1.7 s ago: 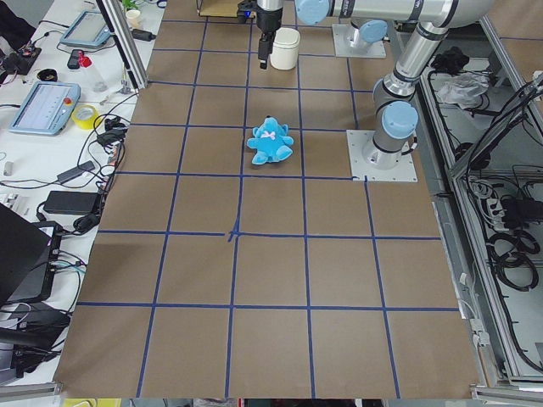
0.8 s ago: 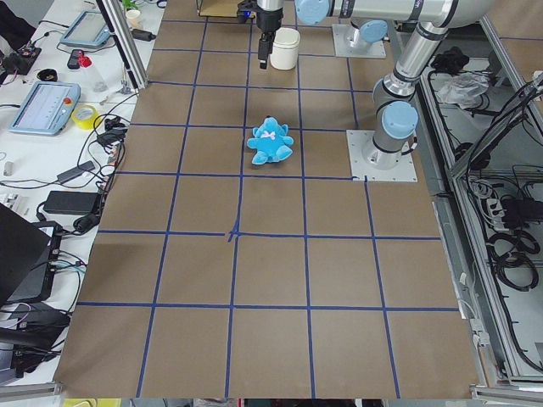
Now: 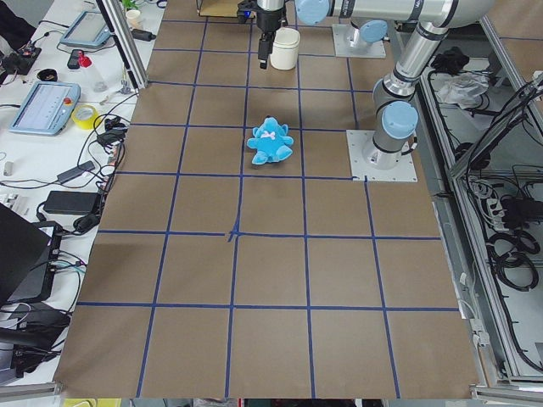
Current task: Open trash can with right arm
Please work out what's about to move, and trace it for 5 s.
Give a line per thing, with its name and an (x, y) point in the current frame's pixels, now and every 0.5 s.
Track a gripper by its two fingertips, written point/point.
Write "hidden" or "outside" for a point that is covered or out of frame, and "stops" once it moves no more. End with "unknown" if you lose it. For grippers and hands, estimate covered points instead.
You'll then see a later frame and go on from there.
right gripper: (286, 25)/(286, 24) (287, 29)/(287, 27) (287, 31)/(287, 29) (287, 31)/(287, 30) (285, 29)/(285, 28) (283, 27)/(283, 25) (278, 22)/(278, 20) (275, 19)/(275, 18) stops

